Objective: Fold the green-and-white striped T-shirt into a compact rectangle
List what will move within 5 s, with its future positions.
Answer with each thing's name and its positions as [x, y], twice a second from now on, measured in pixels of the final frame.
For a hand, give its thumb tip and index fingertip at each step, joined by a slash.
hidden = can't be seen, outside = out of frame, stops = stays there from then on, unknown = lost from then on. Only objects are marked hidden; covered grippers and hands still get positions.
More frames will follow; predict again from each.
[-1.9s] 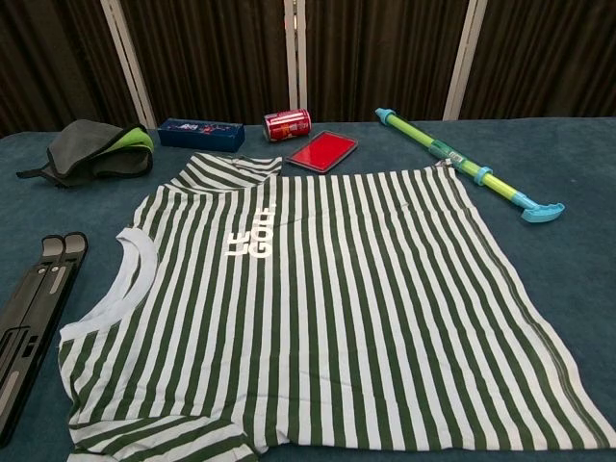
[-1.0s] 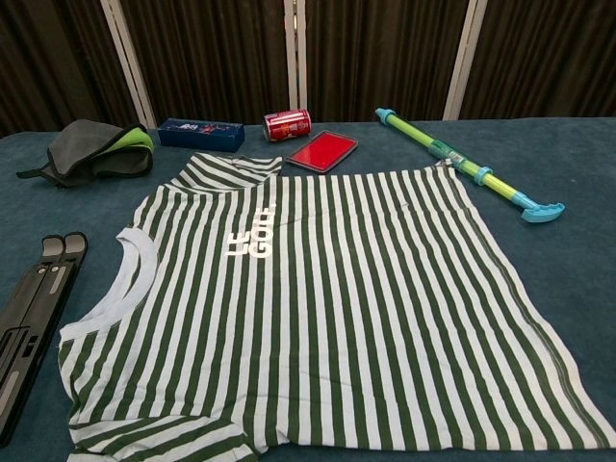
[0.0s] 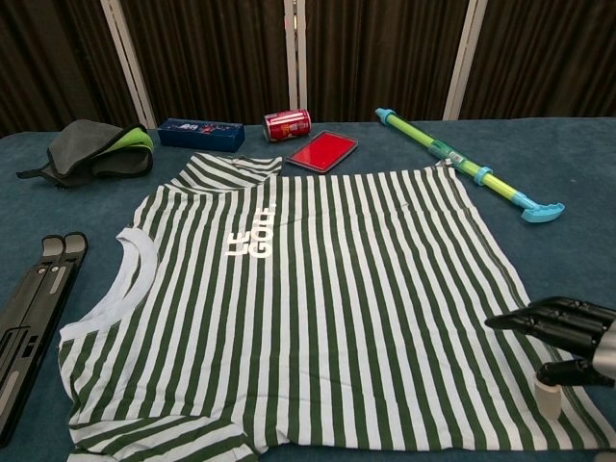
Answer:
left robot hand: outside outside outside outside outside [45, 431]/[107, 373] [41, 450]/[103, 417] [50, 460]/[104, 453] [65, 460]/[110, 444] [74, 460]/[106, 436] [88, 460]/[118, 446]
right robot hand: [597, 458]/[551, 417] [591, 456]/[551, 420] [579, 424]/[552, 398] [577, 410]/[562, 404] [575, 409]/[565, 403] [575, 402]/[567, 398] stops

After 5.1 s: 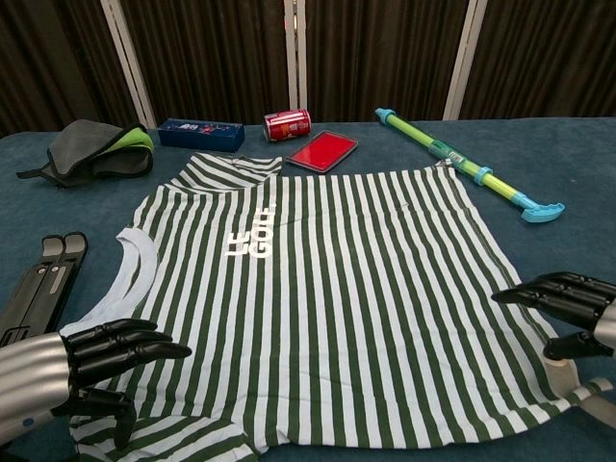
green-and-white striped T-shirt: [318, 314] [317, 314] [312, 317] [305, 331] [300, 342] [298, 348] [298, 352] [296, 355] [295, 357] [294, 357] [294, 349]
left robot hand: [90, 460]/[120, 448] [88, 454]/[105, 445] [60, 460]/[76, 451] [10, 460]/[22, 460] [0, 460]/[0, 460] [0, 460]/[0, 460] [0, 460]/[0, 460] [0, 460]/[0, 460] [0, 460]/[0, 460] [0, 460]/[0, 460] [17, 385]/[27, 364]
right robot hand: [576, 398]/[568, 395] [572, 399]/[564, 395] [563, 407]/[550, 398] [583, 452]/[566, 447] [597, 460]/[579, 460] [614, 460]/[603, 460] [614, 460]/[614, 460] [614, 460]/[614, 460] [614, 460]/[614, 460] [614, 460]/[608, 460] [591, 401]/[579, 391]

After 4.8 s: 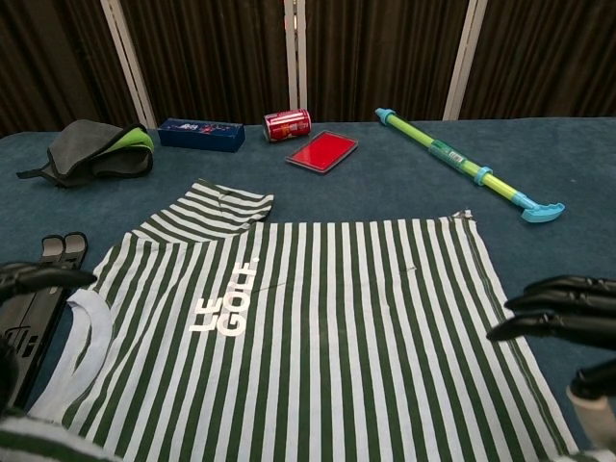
green-and-white striped T-shirt: [294, 357] [294, 336] [290, 324] [288, 311] [289, 300] [288, 294] [288, 289] [288, 284] stops
left robot hand: [0, 431]/[0, 409] [42, 315]/[67, 297] [73, 285]/[98, 267] [101, 255]/[125, 238] [113, 231]/[132, 218] [121, 224]/[139, 212] [127, 219]/[144, 208] [134, 213]/[151, 203] [137, 211]/[153, 201] [136, 209]/[151, 200] [133, 210]/[148, 200]
right robot hand: [614, 457]/[604, 445] [552, 317]/[542, 310] [517, 282]/[508, 276] [487, 251]/[480, 244] [479, 235]/[474, 228] [469, 231]/[465, 223] [463, 227]/[459, 219] [462, 222]/[458, 214] [462, 218]/[445, 195] [466, 212]/[429, 160] [487, 200]/[446, 136]

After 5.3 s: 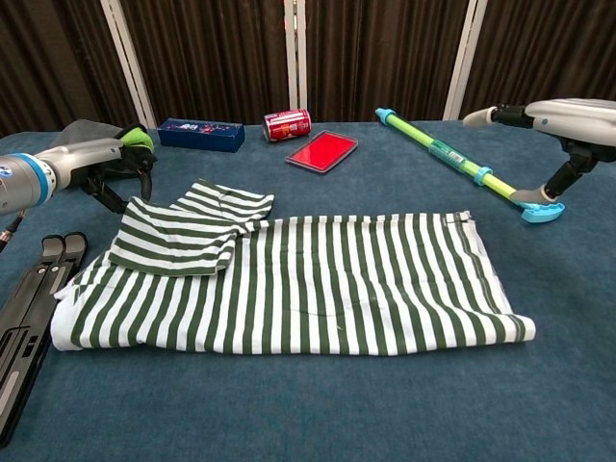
left robot hand: [130, 211]/[145, 201] [137, 217]/[157, 146] [126, 177]/[140, 97] [148, 157]/[162, 79] [192, 164]/[207, 113] [202, 187]/[220, 164] [208, 205]/[225, 185] [211, 208]/[224, 189] [212, 205]/[219, 190] [214, 205]/[219, 192] [208, 198]/[214, 186]
right robot hand: [511, 196]/[464, 122] [540, 205]/[486, 124] [575, 207]/[517, 108] outside outside outside outside outside outside outside outside

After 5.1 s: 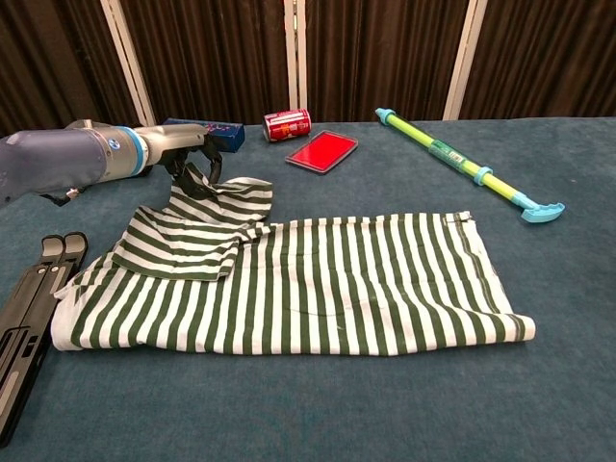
left robot hand: [207, 196]/[213, 184] [185, 205]/[194, 192] [169, 222]/[179, 209] [156, 244]/[185, 205] [131, 238]/[184, 150] [59, 188]/[98, 78] outside outside outside outside outside
right robot hand: outside outside outside outside outside outside [614, 226]/[538, 144] [541, 255]/[463, 191] [517, 270]/[439, 215] [511, 280]/[432, 231] [500, 281]/[419, 226]

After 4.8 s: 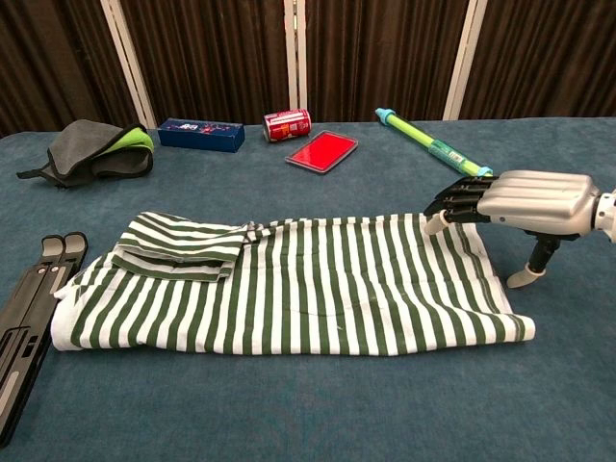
green-and-white striped T-shirt: [290, 286] [290, 286] [289, 285] [289, 285] [291, 285] [313, 286] [349, 286] [396, 286] [419, 286] [405, 285] [378, 283]
right robot hand: [508, 283]/[426, 231] [488, 278]/[408, 219] [468, 271]/[393, 222] [465, 268]/[427, 250] [464, 268]/[447, 259] [491, 268]/[475, 255] [525, 266]/[508, 251] [572, 266]/[555, 251] [586, 261]/[568, 247] [539, 244]/[520, 232] [476, 241]/[456, 230]

